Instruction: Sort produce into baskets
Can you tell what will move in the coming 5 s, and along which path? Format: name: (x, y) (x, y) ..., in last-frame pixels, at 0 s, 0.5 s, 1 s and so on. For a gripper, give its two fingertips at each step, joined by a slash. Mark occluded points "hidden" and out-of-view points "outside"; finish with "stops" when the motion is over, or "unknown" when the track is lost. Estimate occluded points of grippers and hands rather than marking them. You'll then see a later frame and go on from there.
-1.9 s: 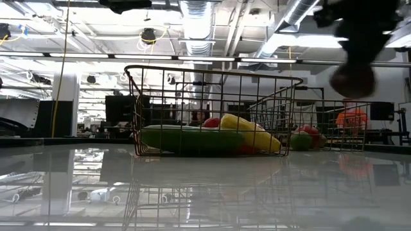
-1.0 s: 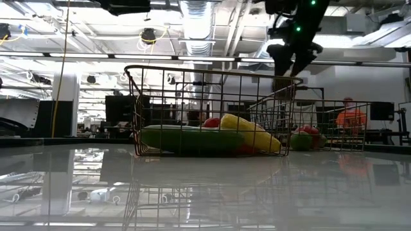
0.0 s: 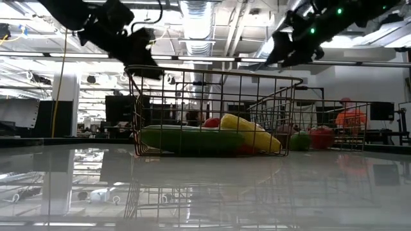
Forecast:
robot's left gripper: (162, 80)/(166, 76) (144, 102)/(152, 104) (148, 122)/(154, 123) (145, 131)/(151, 132) (145, 134)/(148, 135) (150, 133)/(152, 132) (153, 133)/(157, 132) (154, 133)/(158, 134) (156, 134)/(160, 136) (161, 135)/(164, 136) (171, 139)/(174, 141)
robot's right gripper: (265, 64)/(282, 66) (267, 61)/(283, 64) (268, 54)/(283, 58) stops

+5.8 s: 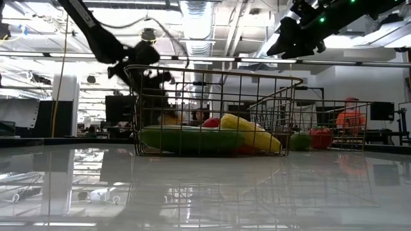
orange bell pepper: (170, 121) (201, 89) (221, 58) (219, 45) (201, 32) (166, 28) (156, 11) hidden hidden hidden hidden
robot's left gripper: (174, 119)/(176, 120) (202, 88)/(205, 86) (221, 56)/(227, 52) (225, 54)/(231, 50) (205, 22)/(209, 17) (167, 36)/(166, 28) (163, 12)/outside outside outside (254, 50)/(260, 41) (262, 80)/(269, 73)
robot's right gripper: (267, 54)/(282, 58) (266, 49)/(281, 54) (265, 47)/(279, 52) (264, 45)/(278, 50) (264, 45)/(278, 50) (264, 45)/(279, 51) (264, 45)/(279, 52) (264, 45)/(278, 52) (278, 43)/(292, 49) (279, 38)/(294, 46) (279, 38)/(294, 46)

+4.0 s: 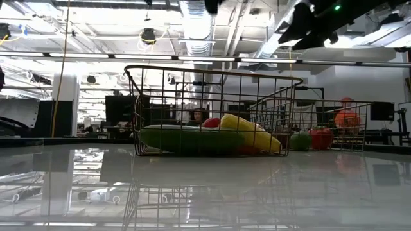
thick-rimmed wire basket: (213, 110) (213, 110) (213, 110) (213, 110) (213, 110) (213, 110) (213, 110) (218, 111) (227, 112) (224, 111) (223, 111)
green cucumber: (190, 141) (190, 141) (190, 141) (190, 141) (190, 141) (190, 141) (190, 141) (194, 141) (200, 141) (196, 141) (195, 141)
long yellow squash: (250, 133) (250, 133) (250, 133) (250, 133) (250, 133) (250, 133) (250, 133) (258, 134) (271, 136) stops
crimson vegetable: (213, 127) (213, 127) (213, 127) (213, 127) (213, 127) (213, 127) (213, 127) (219, 127) (231, 126) (234, 127) (234, 127)
orange-red vegetable: (243, 148) (243, 148) (243, 148) (243, 148) (243, 148) (243, 148) (243, 148) (249, 148) (259, 149) (252, 149) (250, 149)
robot's left gripper: outside (254, 50)/(260, 41) (262, 80)/(269, 73) (263, 88)/(272, 78) (235, 81)/(238, 78) (199, 102)/(200, 100) (183, 119)/(182, 115) (172, 125)/(169, 120) (167, 132)/(164, 131) (159, 133)/(156, 133) (149, 136)/(147, 136)

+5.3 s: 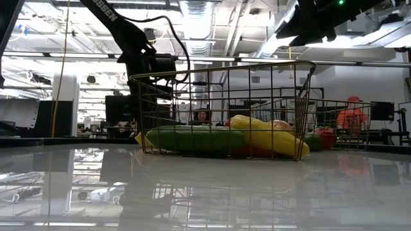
small yellow produce: (149, 139) (156, 128) (199, 94) (230, 80) (252, 84) (265, 97) (272, 107) hidden hidden hidden hidden
robot's left gripper: (150, 136)/(148, 136) (153, 127)/(152, 128) (196, 95)/(198, 94) (227, 79)/(230, 77) (250, 85)/(254, 83) (261, 87)/(266, 86) (252, 87)/(258, 88) (207, 112)/(209, 110) (206, 122)/(207, 122) (212, 132)/(212, 135) (200, 138)/(199, 142)

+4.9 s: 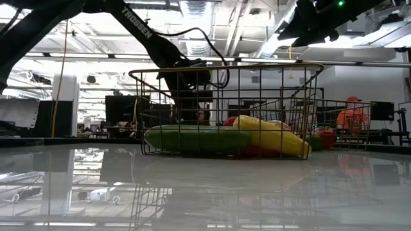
round red tomato: hidden (205, 125) (234, 94) (257, 70) (253, 60) (245, 28) (265, 51) (276, 68) (279, 88) (275, 122) (275, 124)
robot's left gripper: (201, 137)/(200, 141) (212, 126)/(212, 129) (256, 81)/(261, 77) (262, 62)/(270, 59) (258, 54)/(267, 50) (248, 21)/(253, 14) (266, 44)/(274, 36) (280, 63)/(288, 57) (281, 82)/(291, 76) (264, 84)/(271, 79) (233, 109)/(235, 103)
robot's right gripper: (278, 39)/(292, 46) (278, 39)/(292, 46) (278, 39)/(292, 46) (277, 37)/(291, 43) (277, 36)/(291, 43) (276, 35)/(290, 42) (275, 32)/(290, 39) (282, 27)/(296, 34) stops

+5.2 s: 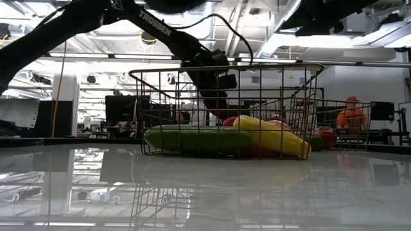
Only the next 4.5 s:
robot's left gripper: (231, 123)/(232, 120) (246, 120)/(250, 120) (245, 120)/(248, 123) (247, 120)/(251, 125) (243, 130)/(247, 135) (239, 134)/(243, 139) (239, 134)/(240, 137) (239, 134)/(239, 135) (254, 123)/(256, 127) (249, 128)/(252, 137)

